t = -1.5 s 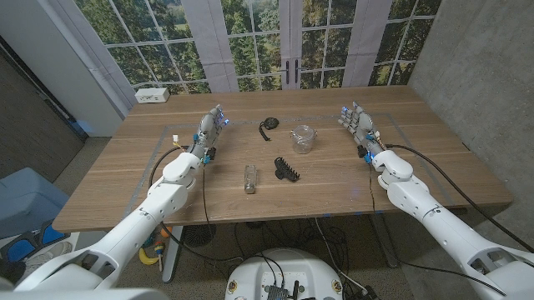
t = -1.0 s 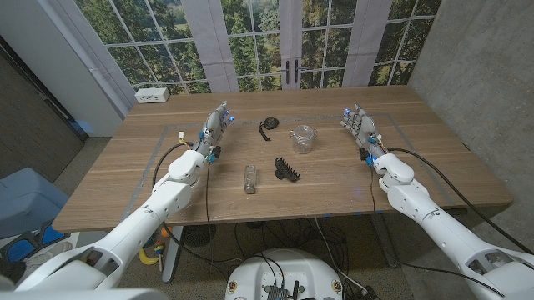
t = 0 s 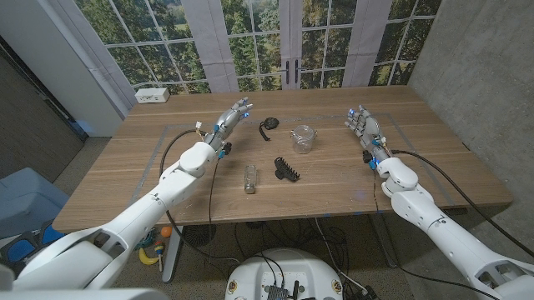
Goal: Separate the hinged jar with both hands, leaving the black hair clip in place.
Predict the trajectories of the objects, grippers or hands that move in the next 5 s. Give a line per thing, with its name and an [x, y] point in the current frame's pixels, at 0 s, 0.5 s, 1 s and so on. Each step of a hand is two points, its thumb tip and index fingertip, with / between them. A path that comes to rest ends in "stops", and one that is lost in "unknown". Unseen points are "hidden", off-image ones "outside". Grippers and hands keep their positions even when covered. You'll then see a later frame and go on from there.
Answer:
left robot hand: [252, 105]/[247, 98] [262, 108]/[256, 99] [271, 112]/[264, 100] [279, 117]/[272, 102] [286, 122]/[279, 105] [293, 128]/[285, 109] [298, 134]/[291, 113] [300, 138]/[295, 118] [300, 141]/[299, 121] stops
right robot hand: [351, 111]/[360, 106] [353, 112]/[363, 107] [355, 113]/[365, 108] [358, 114]/[367, 109] [360, 116]/[370, 111] [363, 117]/[373, 112] [364, 118]/[375, 112] [365, 118]/[375, 114] [366, 119]/[377, 115] stops

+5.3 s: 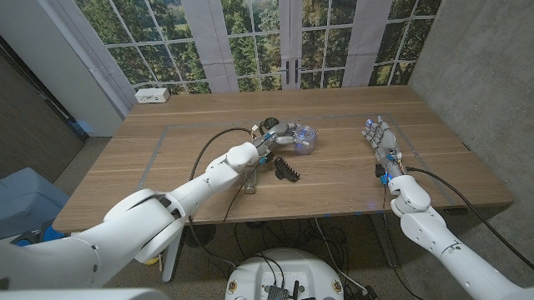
clear hinged-lid jar: [305, 140] [304, 136] [303, 131] [302, 126] [300, 121] [299, 119] [298, 118] [296, 114] [297, 110] [299, 108] [303, 109]
left robot hand: [301, 140]/[301, 126] [301, 135]/[302, 122] [301, 130]/[303, 119] [301, 124]/[303, 114] [300, 119]/[302, 109] [298, 116]/[303, 107] [296, 114]/[305, 105] [294, 109]/[304, 102] [292, 104]/[303, 98] stops
right robot hand: [369, 121]/[380, 117] [368, 122]/[375, 117] [367, 122]/[371, 117] [364, 121]/[367, 115] [360, 117]/[364, 112] [354, 116]/[360, 108] [348, 114]/[357, 103] [341, 115]/[351, 103] [335, 117]/[345, 105] [329, 118]/[338, 106] [326, 118]/[334, 107]

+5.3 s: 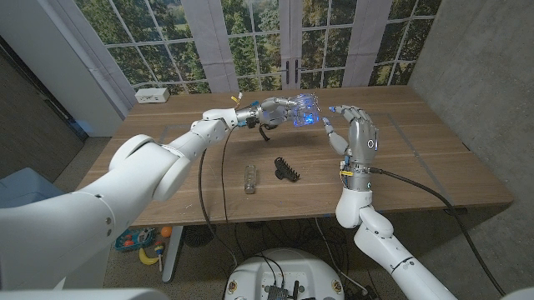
clear hinged-lid jar: [305, 110] [308, 112] [310, 113] [310, 113] [307, 119] [307, 124] [307, 122] [305, 122] [303, 122] [298, 121] [294, 120]
left robot hand: [298, 103]/[308, 100] [300, 104]/[310, 102] [301, 105]/[311, 103] [301, 106]/[311, 104] [299, 114]/[308, 110] [301, 121]/[307, 114] [303, 122]/[307, 112] [302, 123]/[305, 112] [301, 124]/[303, 112] [298, 123]/[298, 111] [295, 123]/[293, 111]
right robot hand: [324, 118]/[331, 108] [322, 118]/[328, 107] [324, 118]/[327, 109] [326, 118]/[327, 111] [329, 116]/[327, 108] [331, 115]/[329, 107] [332, 112]/[331, 106] [333, 107]/[333, 102] stops

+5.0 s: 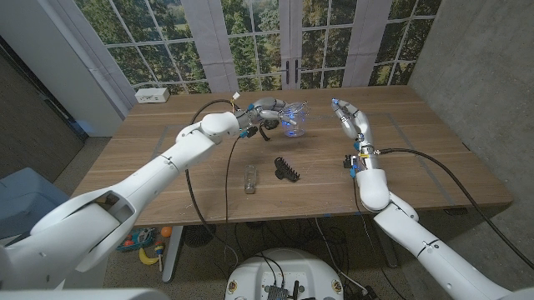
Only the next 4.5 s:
clear hinged-lid jar: [294, 120] [291, 122] [289, 127] [287, 132] stops
left robot hand: [295, 123]/[293, 111] [293, 127]/[290, 113] [290, 131]/[287, 117] [287, 134]/[285, 122] [285, 136]/[285, 124] [285, 136]/[285, 123] [287, 134]/[283, 119] [286, 130]/[279, 110] [288, 117]/[278, 102] [281, 104]/[273, 94]

